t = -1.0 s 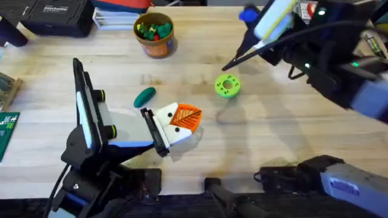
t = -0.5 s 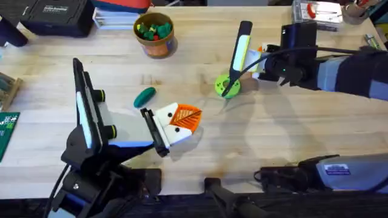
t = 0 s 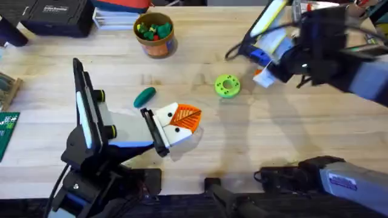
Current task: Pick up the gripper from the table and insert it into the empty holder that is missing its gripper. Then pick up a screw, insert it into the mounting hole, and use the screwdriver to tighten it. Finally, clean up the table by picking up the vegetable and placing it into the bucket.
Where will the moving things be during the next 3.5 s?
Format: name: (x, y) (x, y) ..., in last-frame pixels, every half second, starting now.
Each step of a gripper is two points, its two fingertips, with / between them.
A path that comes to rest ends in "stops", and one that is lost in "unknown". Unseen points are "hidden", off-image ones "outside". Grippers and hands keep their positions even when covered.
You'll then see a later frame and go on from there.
green toy cucumber: (144, 97) (144, 97) hidden hidden (144, 97) (145, 91) (151, 59) (156, 27)
left gripper: (201, 110)/(202, 111) (185, 91)/(207, 120) (158, 73)/(189, 91) (126, 63)/(168, 70) (118, 81)/(159, 85) (120, 86)/(159, 89) (134, 54)/(161, 57) (147, 23)/(163, 25)
right gripper: (255, 71)/(273, 47) (254, 52)/(294, 21) (255, 54)/(295, 23) (254, 66)/(290, 38) (255, 70)/(289, 42) stops

